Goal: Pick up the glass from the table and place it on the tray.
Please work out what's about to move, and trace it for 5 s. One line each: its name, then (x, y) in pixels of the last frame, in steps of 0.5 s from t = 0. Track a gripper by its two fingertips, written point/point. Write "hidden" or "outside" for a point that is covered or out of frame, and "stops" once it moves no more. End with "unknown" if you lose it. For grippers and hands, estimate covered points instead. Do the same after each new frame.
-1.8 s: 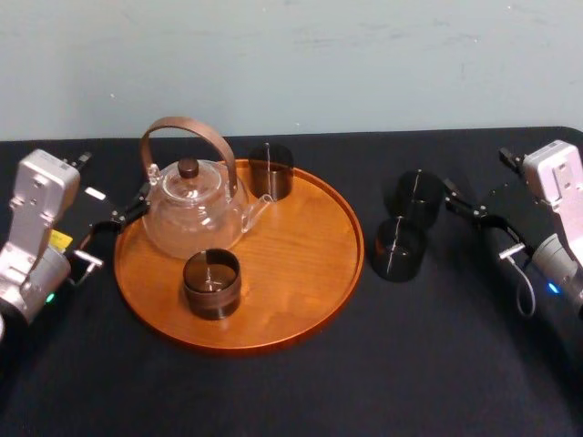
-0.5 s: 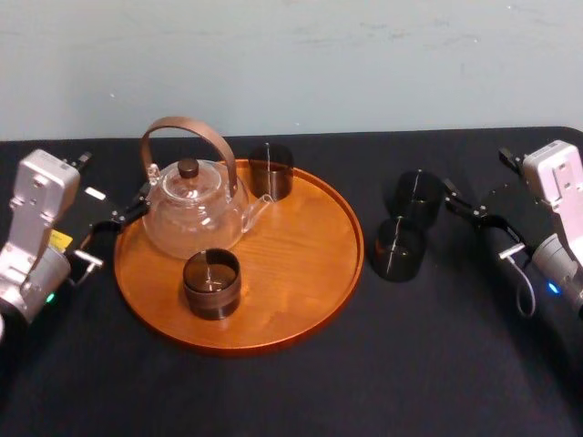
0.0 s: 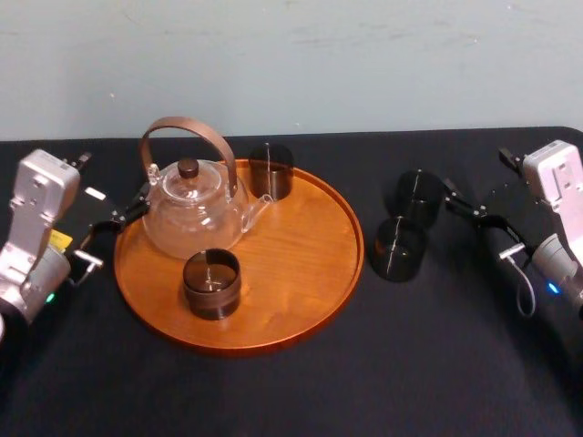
robot's right gripper: (449, 176)/(501, 150) (444, 186)/(496, 158) (424, 221)/(473, 190) (409, 242)/(456, 210) (400, 251)/(445, 220) (391, 261)/(435, 230) (391, 263)/(435, 233) (395, 261)/(438, 234) (388, 252)/(430, 225) (381, 251)/(422, 226) (375, 252)/(415, 227)

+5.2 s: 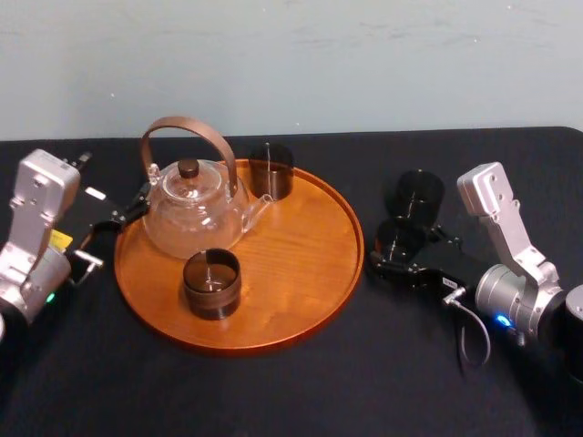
smoky glass cup: (399, 249) (397, 248) (395, 247) (388, 247) (359, 251) (333, 255) (317, 259) (301, 263) (294, 267) (292, 271) (292, 274)
robot's right gripper: (374, 251)/(415, 227) (376, 249)/(413, 228) (376, 249)/(413, 228) (369, 247)/(406, 223) (345, 251)/(381, 221) (306, 263)/(340, 228) (280, 269)/(313, 233) (272, 271)/(305, 236) (271, 276)/(304, 242) (269, 282)/(302, 248) (269, 283)/(303, 247)

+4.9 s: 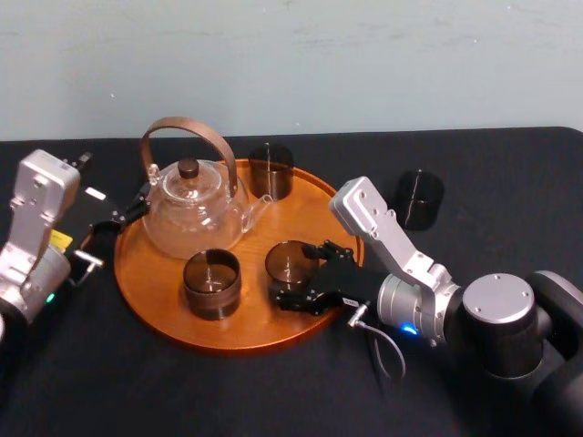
robot's right gripper: (270, 282)/(302, 248) (271, 284)/(307, 247) (278, 276)/(316, 237) (300, 281)/(338, 240) (354, 277)/(393, 238) (414, 236)/(458, 209) (426, 211)/(470, 192) (423, 207)/(466, 189) (425, 206)/(468, 189) (422, 199)/(464, 184) (413, 191)/(454, 175)

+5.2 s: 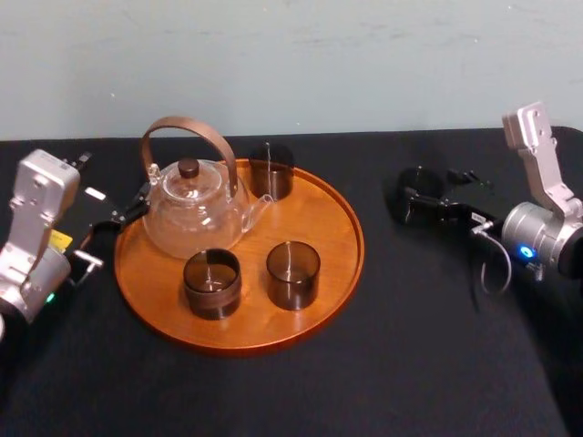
smoky glass cup: (419, 197) (419, 195) (419, 195) (419, 195) (419, 196) (406, 193) (378, 193) (356, 198) (347, 200) (344, 201) (336, 204)
robot's right gripper: (408, 187)/(448, 171) (400, 189)/(439, 173) (398, 189)/(437, 173) (400, 188)/(435, 174) (400, 189)/(435, 175) (390, 185)/(425, 168) (356, 190)/(391, 169) (333, 196)/(366, 174) (327, 196)/(360, 174) (324, 197)/(357, 174) (315, 201)/(347, 178)

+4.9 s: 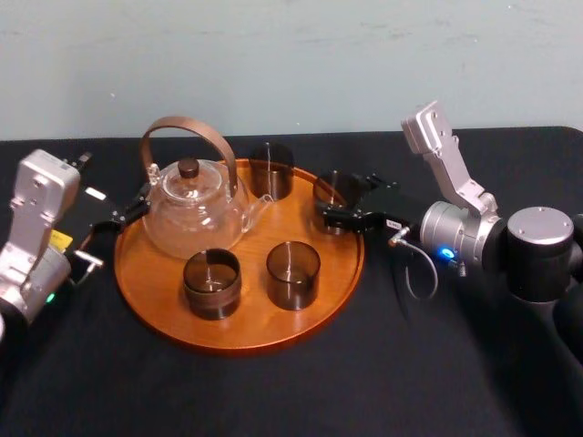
smoky glass cup: (337, 203) (331, 206) (326, 210) (324, 213) stops
robot's right gripper: (317, 200)/(349, 177) (311, 202)/(343, 179) (305, 207)/(337, 184) (303, 211)/(334, 187) (302, 212)/(337, 186) (307, 213)/(342, 187) (326, 193)/(363, 166) (371, 183)/(411, 157) (435, 177)/(480, 155) (462, 176)/(511, 158) (463, 176)/(511, 158)

